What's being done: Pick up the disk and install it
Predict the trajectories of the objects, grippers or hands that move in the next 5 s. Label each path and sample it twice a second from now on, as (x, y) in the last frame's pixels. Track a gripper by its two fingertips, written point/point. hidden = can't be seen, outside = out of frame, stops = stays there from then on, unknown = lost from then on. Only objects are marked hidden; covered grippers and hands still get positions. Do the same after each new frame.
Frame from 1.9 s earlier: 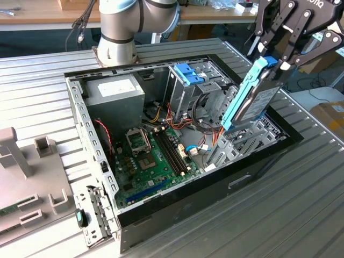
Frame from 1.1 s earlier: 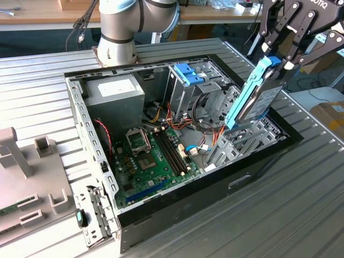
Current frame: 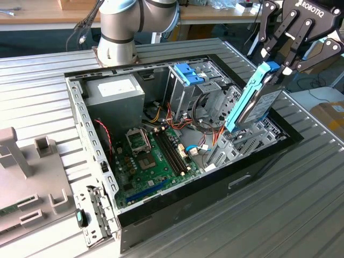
hard disk in blue caddy: (264, 94) (264, 95) (264, 95) (264, 95) (264, 96) (263, 97) (263, 98) (263, 99) stops
gripper: (264, 72)/(275, 82) (264, 73)/(275, 83) (264, 73)/(275, 83) (264, 74)/(274, 83) (263, 75)/(274, 84) (263, 76)/(273, 86) (262, 77)/(273, 87) (263, 78)/(273, 88) stops

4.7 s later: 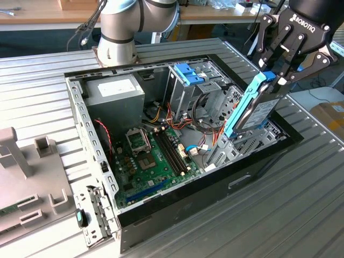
hard disk in blue caddy: (262, 102) (263, 102) (263, 102) (263, 102) (264, 101) (264, 98) (264, 95) (263, 92) (265, 92) stops
gripper: (262, 81)/(272, 90) (263, 80)/(273, 90) (263, 80)/(273, 90) (264, 80)/(274, 89) (265, 80)/(275, 89) (267, 75)/(277, 85) (268, 74)/(278, 83) (265, 69)/(274, 79) (268, 70)/(277, 81) stops

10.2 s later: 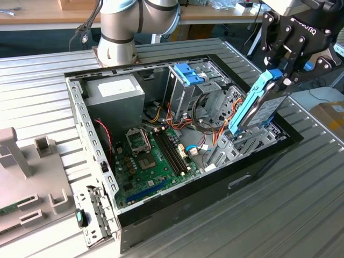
hard disk in blue caddy: (268, 99) (267, 100) (265, 101) (265, 101) (264, 102) (263, 104) (262, 105) (261, 108) (257, 113) (254, 117) (252, 121)
gripper: (269, 77)/(279, 87) (269, 77)/(279, 88) (268, 78)/(277, 89) (267, 79)/(277, 90) (266, 80)/(276, 90) (265, 81)/(275, 92) (263, 84)/(273, 94) (261, 86)/(271, 96) (257, 92)/(266, 102) (253, 98)/(262, 108) (249, 104)/(257, 113)

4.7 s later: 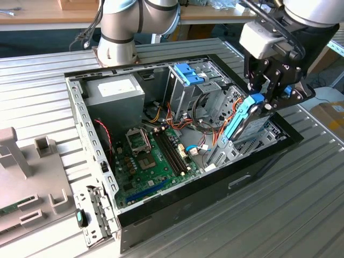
hard disk in blue caddy: (253, 119) (251, 123) (245, 131) (234, 146) stops
gripper: (251, 100)/(260, 110) (247, 105)/(256, 115) (246, 107)/(254, 117) (245, 106)/(255, 118) (245, 106)/(256, 118) (245, 106)/(256, 118) (245, 106)/(256, 118) (245, 106)/(256, 118) (250, 104)/(260, 116) (253, 103)/(263, 115) (253, 103)/(263, 115)

